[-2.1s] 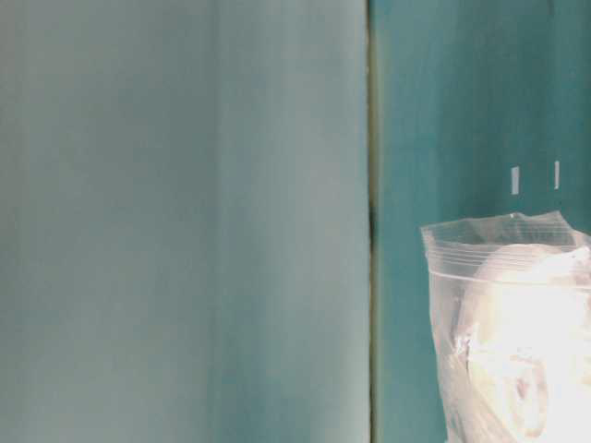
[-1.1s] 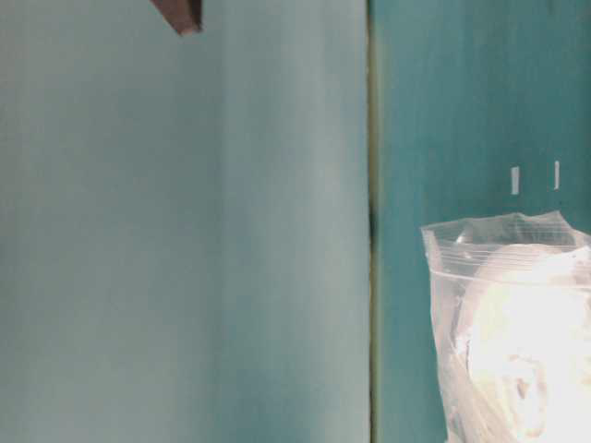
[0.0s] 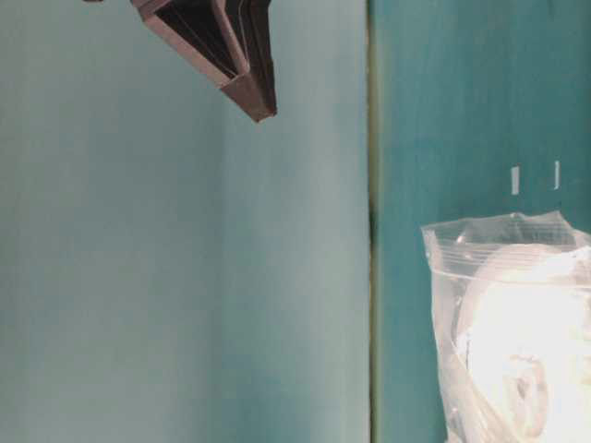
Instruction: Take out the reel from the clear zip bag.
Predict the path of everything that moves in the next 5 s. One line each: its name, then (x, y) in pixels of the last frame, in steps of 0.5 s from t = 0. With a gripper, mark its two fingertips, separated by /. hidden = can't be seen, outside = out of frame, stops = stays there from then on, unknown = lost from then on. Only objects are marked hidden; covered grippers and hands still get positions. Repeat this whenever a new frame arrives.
white plastic component reel: (530, 371) (530, 368) (530, 365) (530, 362) (530, 361) (530, 360) (530, 360) (530, 360) (530, 360) (531, 343) (533, 303)
black robot gripper: (261, 120)/(272, 114) (276, 120)/(286, 114) (291, 121)/(301, 114) (306, 121)/(316, 114) (373, 174)/(391, 156) (441, 228)/(466, 198) (491, 272)/(517, 230) (505, 289)/(527, 240) (506, 276)/(522, 242) (509, 238)/(517, 224) (519, 191)/(523, 175)

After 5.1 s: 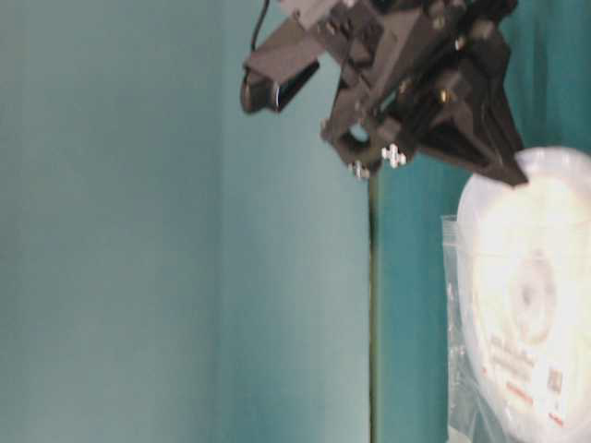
white plastic component reel: (533, 295) (532, 228) (532, 174) (532, 120) (532, 99) (532, 78) (532, 67) stops
black robot gripper: (521, 183)/(525, 166) (522, 117)/(524, 98) (520, 64)/(523, 50) (518, 11)/(522, 1) outside outside outside outside outside outside outside

